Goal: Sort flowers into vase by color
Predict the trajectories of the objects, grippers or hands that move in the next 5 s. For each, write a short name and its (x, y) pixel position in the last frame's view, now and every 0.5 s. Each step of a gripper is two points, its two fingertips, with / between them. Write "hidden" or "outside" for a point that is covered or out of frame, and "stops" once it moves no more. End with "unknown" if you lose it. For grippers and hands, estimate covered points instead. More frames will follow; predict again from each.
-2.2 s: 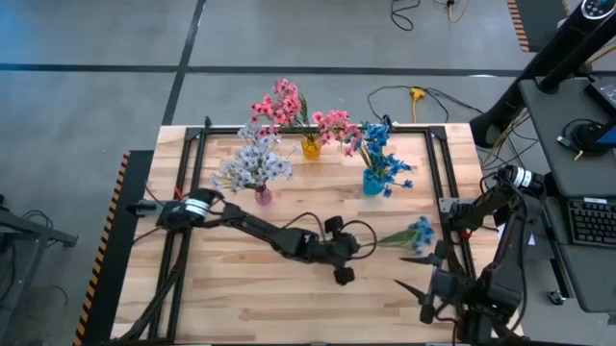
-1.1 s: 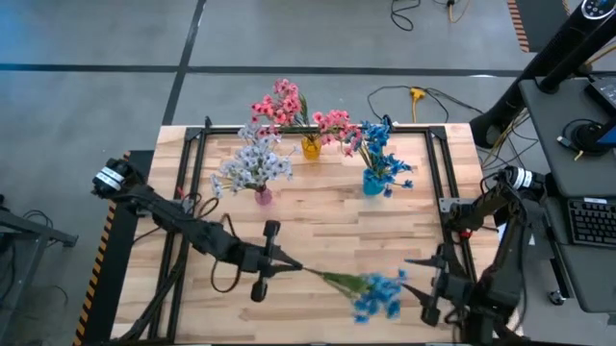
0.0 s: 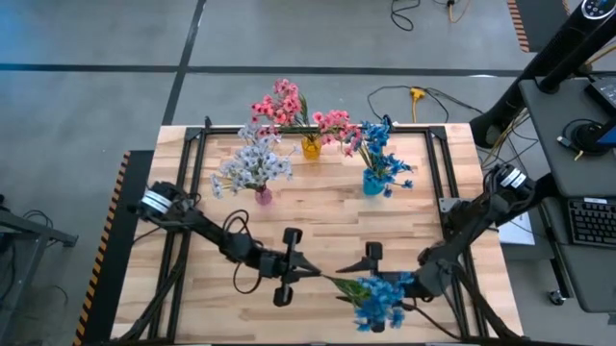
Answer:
blue flower bunch: (370, 298) (372, 289) (371, 284) (387, 226) (389, 197) (387, 174) (388, 167) (383, 171) (378, 166) (374, 164) (371, 163)
robot's left gripper: (319, 276)/(319, 276) (322, 271)/(322, 271) (325, 260)/(324, 268) (328, 243)/(329, 256) (334, 236)/(334, 248) (335, 226)/(336, 238) stops
robot's right gripper: (337, 296)/(337, 273) (331, 285)/(331, 270) (331, 273)/(331, 271) (358, 219)/(359, 218) (377, 195)/(378, 194) (372, 176)/(373, 175) (375, 167)/(376, 166) (372, 167)/(373, 167) (371, 165)/(372, 165) (368, 167)/(370, 166) (367, 168)/(371, 165)

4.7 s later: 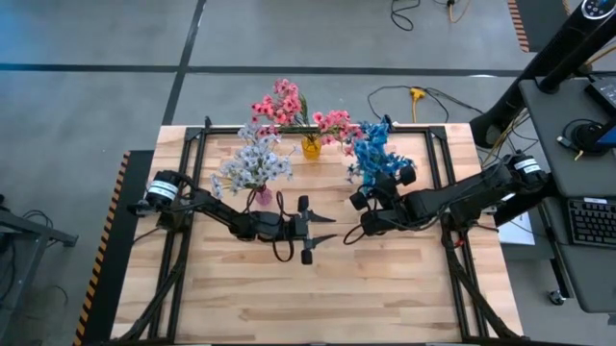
blue flower bunch: (372, 162) (369, 165) (360, 171) (342, 177) (306, 196) (306, 199) stops
robot's left gripper: (336, 222)/(336, 234) (336, 222)/(337, 234) (336, 222)/(337, 234) (335, 222)/(336, 234) (344, 224)/(345, 236) (316, 248)/(315, 260) (286, 238)/(288, 250) (272, 231)/(273, 243) (260, 224)/(263, 236) stops
robot's right gripper: (367, 167)/(370, 166) (366, 168)/(371, 166) (360, 174)/(371, 167) (357, 180)/(370, 171) (363, 186)/(378, 174) (360, 217)/(366, 200) (345, 235)/(349, 219) (313, 226)/(314, 211) (317, 211)/(318, 196) (319, 209)/(320, 194) (320, 208)/(320, 202)

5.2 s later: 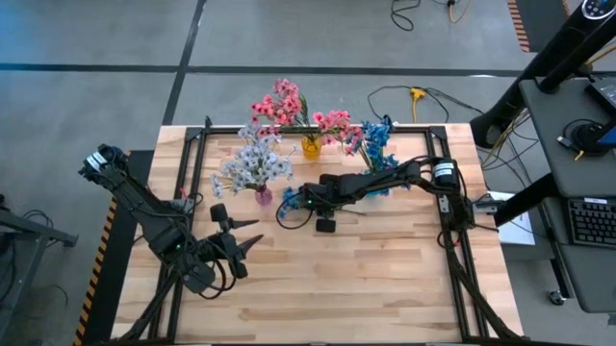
blue flower bunch: (308, 202) (312, 204) (323, 196) (344, 173) (356, 158) (358, 152) stops
robot's left gripper: (259, 221)/(263, 234) (259, 221)/(263, 234) (257, 216)/(262, 228) (257, 214)/(262, 226) (257, 214)/(262, 226) (257, 214)/(262, 226) (257, 214)/(262, 226) (257, 214)/(262, 226) (263, 220)/(267, 232) (309, 198)/(315, 211) (331, 167)/(339, 184)
robot's right gripper: (320, 208)/(320, 205) (328, 218)/(328, 217) (325, 213)/(325, 211) (349, 181)/(350, 180) (354, 162)/(355, 161) (357, 156)/(358, 155) stops

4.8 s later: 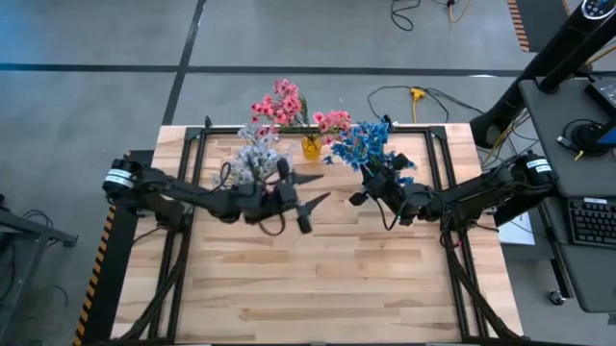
blue flower bunch: (358, 151) (358, 151) (358, 152) (358, 154) (357, 154) (356, 156) (357, 162) (363, 170) (367, 173) stops
robot's left gripper: (324, 178)/(330, 193) (340, 157)/(349, 175) (350, 151)/(359, 169) (353, 148)/(361, 163) (356, 152)/(357, 155) (356, 152)/(357, 154) (358, 158)/(359, 160) (361, 167)/(361, 170) (361, 165)/(361, 167) (365, 171)/(365, 174) (364, 174)/(365, 177)
robot's right gripper: (357, 157)/(358, 156) (357, 158)/(358, 157) (355, 159)/(356, 158) (354, 159)/(355, 158) (355, 161)/(360, 156) (359, 172)/(370, 163) (374, 207)/(385, 196) (382, 226)/(390, 215) (384, 225)/(390, 216) (377, 235)/(380, 228) (367, 239)/(369, 234)

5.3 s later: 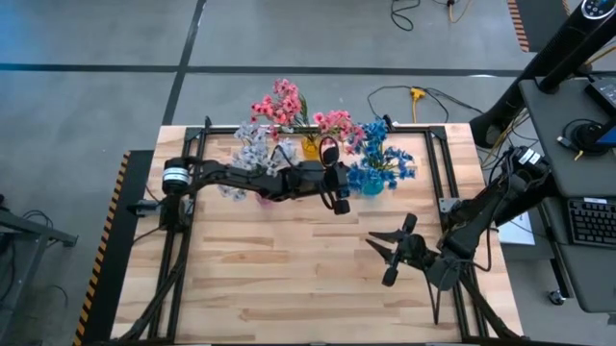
robot's left gripper: (362, 172)/(364, 181) (348, 179)/(350, 197) (320, 219)/(318, 240) (267, 216)/(269, 238) (261, 206)/(263, 226) (244, 249)/(241, 262) (250, 241)/(249, 246) (245, 238)/(245, 238) (238, 232)/(238, 232) (239, 220)/(239, 220) (241, 216)/(241, 216)
robot's right gripper: (366, 239)/(369, 234) (358, 247)/(359, 242) (344, 248)/(344, 244) (341, 217)/(341, 213) (376, 208)/(376, 204) (392, 206)/(391, 203) stops

